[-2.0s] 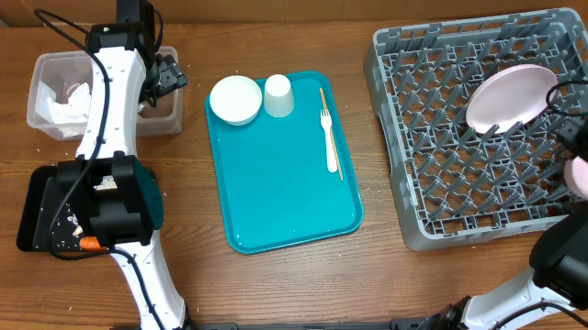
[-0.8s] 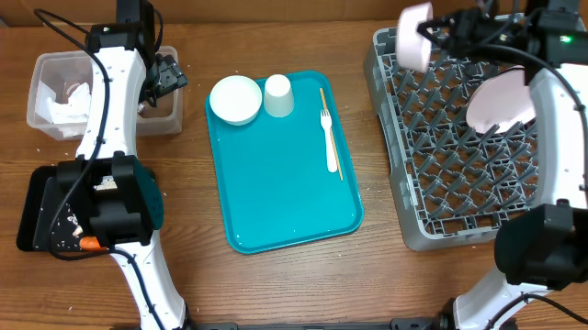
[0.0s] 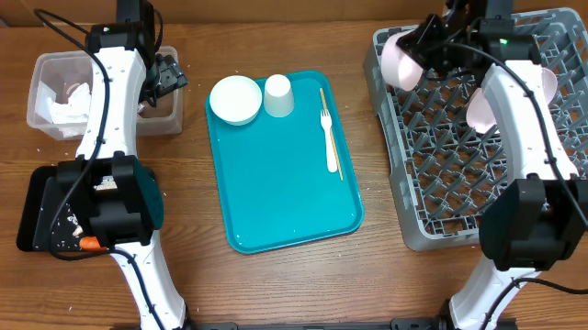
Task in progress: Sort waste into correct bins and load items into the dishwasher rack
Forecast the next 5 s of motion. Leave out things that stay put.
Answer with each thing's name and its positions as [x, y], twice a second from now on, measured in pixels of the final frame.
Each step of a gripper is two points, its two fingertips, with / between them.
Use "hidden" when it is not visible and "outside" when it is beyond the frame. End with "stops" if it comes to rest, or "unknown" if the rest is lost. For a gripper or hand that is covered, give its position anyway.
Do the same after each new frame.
pink bowl: [401, 61] [393, 60] [381, 56] [352, 78] [350, 76] hidden hidden [350, 70] [350, 68] [350, 65] hidden
robot's right gripper: [398, 44]/[399, 44] [398, 45]/[399, 46] [410, 52]/[417, 60] [385, 52]/[400, 61] [340, 76]/[367, 80] [335, 95]/[358, 104] [339, 90]/[355, 100] [343, 90]/[358, 100] [351, 95]/[354, 97] [354, 92]/[354, 92] [343, 74]/[358, 83]

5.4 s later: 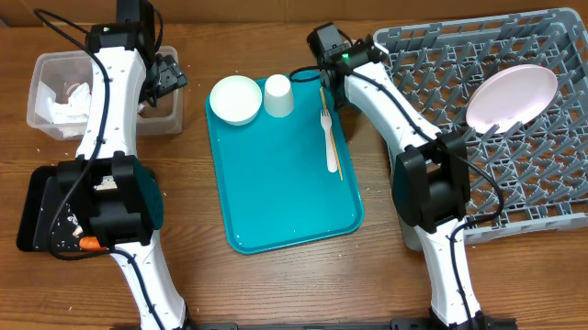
pink bowl: hidden hidden [336, 60] hidden [465, 14] [452, 31] [447, 44] [439, 55] [428, 70] [418, 84] [418, 84]
robot's right gripper: [349, 84]/[363, 94] [354, 94]/[354, 94] [354, 88]/[355, 88] [410, 19]/[410, 19] [477, 37]/[478, 37] [465, 57]/[465, 57] [463, 69]/[464, 69] [453, 80]/[457, 81] [412, 84]/[438, 87] [421, 56]/[430, 58] [422, 80]/[428, 82]

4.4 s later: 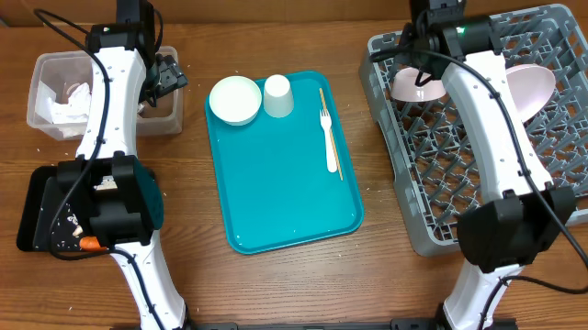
robot's right gripper: [419, 54]/[429, 56] [421, 78]/[428, 79] [425, 92]/[425, 92] [424, 63]/[424, 63] [426, 88]/[426, 88] [424, 65]/[424, 65] [424, 92]/[424, 92] [394, 77]/[410, 84] [304, 103]/[346, 107] [298, 139]/[337, 138] [301, 147]/[333, 147]

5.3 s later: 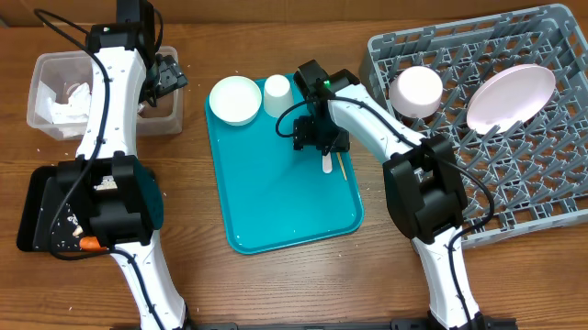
white plastic fork: [326, 141] [314, 145] [342, 107] [406, 50] hidden hidden hidden hidden hidden hidden hidden
wooden chopstick: [334, 134] [334, 134] [334, 134] [334, 134] [334, 134] [334, 134] [334, 134] [331, 138] [340, 122] [350, 106] [375, 100]
robot's right gripper: [302, 149]/[331, 150] [316, 151]/[316, 151] [344, 112]/[345, 112] [414, 77]/[415, 77] [399, 80]/[419, 81] [331, 101]/[353, 99] [309, 119]/[332, 116] [315, 137]/[337, 134] [323, 138]/[324, 138] [339, 115]/[339, 115] [417, 78]/[421, 77]

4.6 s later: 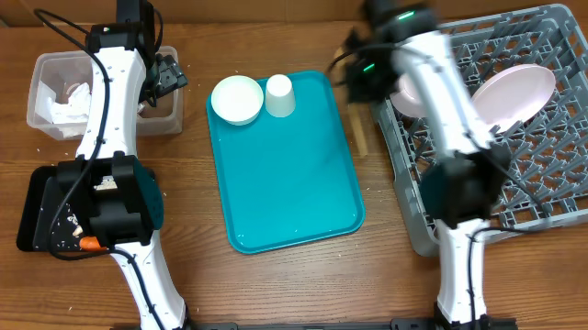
wooden chopstick: [352, 103] [381, 99] [393, 84] hidden hidden hidden hidden hidden hidden hidden hidden
white cup: [280, 95] [280, 95] [280, 95] [280, 95] [280, 96] [280, 96] [281, 98] [307, 90] [389, 72] [533, 94] [557, 139]
robot's right gripper: [360, 95]/[360, 95] [408, 81]/[424, 79] [399, 81]/[423, 81] [314, 70]/[346, 70] [261, 70]/[301, 68] [261, 81]/[300, 74] [264, 93]/[292, 87] [280, 97]/[305, 91] [388, 42]/[421, 46] [559, 66]/outside [564, 115]/outside

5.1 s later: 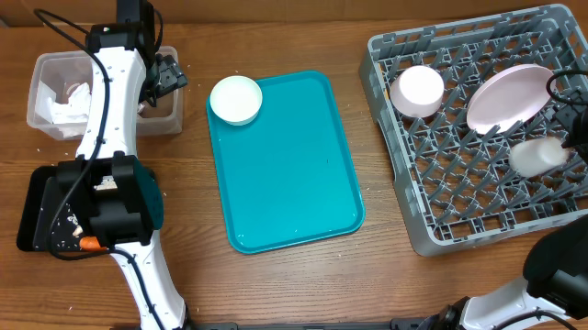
white bowl: [236, 100] [236, 100] [236, 100] [236, 100] [241, 106] [268, 121] [305, 123] [305, 123] [305, 125] [353, 114] [421, 101]
robot's right gripper: [554, 121]/[585, 152] [537, 95]/[568, 131] [347, 57]/[381, 66] [250, 104]/[273, 109] [249, 113]/[269, 118] [302, 126]/[311, 129] [297, 99]/[316, 101] [272, 139]/[289, 133] [283, 138]/[285, 137] [288, 125]/[288, 125] [410, 93]/[410, 93]

